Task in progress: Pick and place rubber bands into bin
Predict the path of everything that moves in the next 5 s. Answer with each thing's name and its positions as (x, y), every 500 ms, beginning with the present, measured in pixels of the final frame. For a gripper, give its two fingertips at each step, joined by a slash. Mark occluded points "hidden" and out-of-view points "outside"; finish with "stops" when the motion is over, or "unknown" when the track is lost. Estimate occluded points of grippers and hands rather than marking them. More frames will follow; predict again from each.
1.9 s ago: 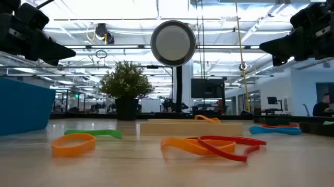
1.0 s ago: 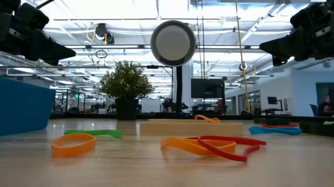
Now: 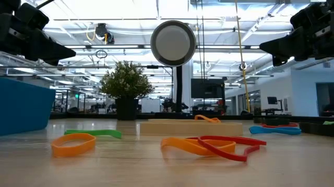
robot's left gripper: (75, 53)/(74, 52) (75, 53)/(74, 52) (75, 53)/(74, 52) (75, 52)/(74, 51) (76, 53)/(75, 52) (78, 41)/(77, 39) (80, 44)/(76, 40) (92, 21)/(83, 10) (114, 28)/(107, 20) (111, 79)/(104, 74) (102, 120)/(94, 119)

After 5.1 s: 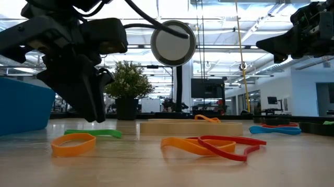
green rubber band: (93, 133) (93, 133) (93, 133) (93, 133) (94, 133) (58, 89) (22, 45) hidden hidden hidden hidden
robot's left gripper: (102, 120)/(94, 119) (99, 125)/(90, 125) (101, 135)/(93, 136) (97, 137)/(90, 138) (96, 135)/(95, 135) (96, 42)/(96, 42) (26, 46)/(26, 46) outside outside outside outside

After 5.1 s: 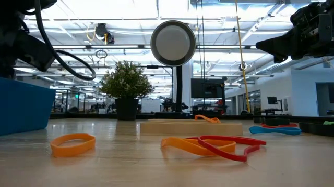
orange rubber band: (73, 145) (73, 145) (73, 145) (73, 145) (73, 145) (73, 145) (73, 145) (70, 130) (36, 75) (19, 54) hidden
robot's left gripper: outside outside outside (105, 71)/(97, 64) (98, 95)/(89, 92) (89, 116)/(80, 115) (80, 144)/(70, 145) (71, 139)/(71, 139) (65, 37)/(65, 36) (15, 57)/(15, 57) outside

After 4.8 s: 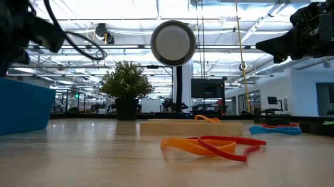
robot's left gripper: outside outside outside (14, 89)/(8, 85) (73, 40)/(71, 32) (77, 37)/(73, 31) (77, 37)/(73, 30) (80, 33)/(76, 26) (124, 20)/(119, 12) (148, 72)/(143, 68) (155, 103)/(149, 102)
robot's right gripper: (258, 53)/(258, 53) (258, 53)/(258, 53) (258, 53)/(258, 53) (257, 45)/(257, 45) (258, 36)/(257, 36) (260, 32)/(256, 38) (260, 31)/(255, 37) (258, 27)/(254, 33) (253, 38)/(250, 43) (253, 38)/(250, 44) (253, 40)/(250, 46)

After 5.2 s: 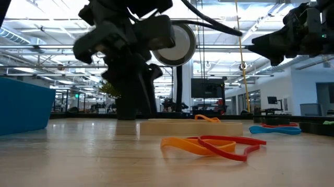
large tan rubber band: (191, 128) (191, 128) (189, 126) (140, 96) (72, 65) (34, 60) hidden hidden hidden hidden hidden
robot's left gripper: (153, 113)/(147, 113) (150, 131)/(145, 132) (150, 131)/(150, 131) (133, 72)/(133, 72) (67, 36)/(67, 36) (28, 31)/(28, 31) (4, 55)/(4, 55) outside outside outside outside
robot's right gripper: (252, 42)/(249, 47) (251, 47)/(248, 53) (251, 47)/(248, 53) (251, 47)/(248, 53) (251, 47)/(248, 53) (251, 48)/(248, 53) stops

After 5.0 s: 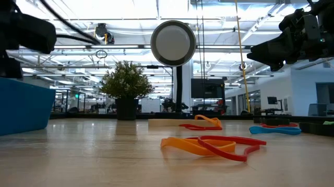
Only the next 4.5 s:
large tan rubber band: (183, 123) (183, 123) (183, 123) (183, 122) (183, 122) (183, 122) (179, 118) (175, 114) (139, 83) (82, 34)
twisted orange rubber band: (208, 122) (208, 122) (208, 122) (208, 122) (208, 122) (208, 122) (207, 122) (206, 122) (182, 123) (142, 125)
red rubber band: (200, 127) (200, 127) (200, 127) (200, 127) (200, 127) (200, 127) (200, 127) (200, 127) (197, 127) (192, 128)
robot's left gripper: outside (79, 42)/(73, 34) (125, 54)/(123, 50) (162, 90)/(161, 90) (160, 117)/(160, 118) (155, 123)/(155, 125) (155, 125)/(155, 125) (154, 119)/(154, 119) (137, 56)/(137, 56) outside

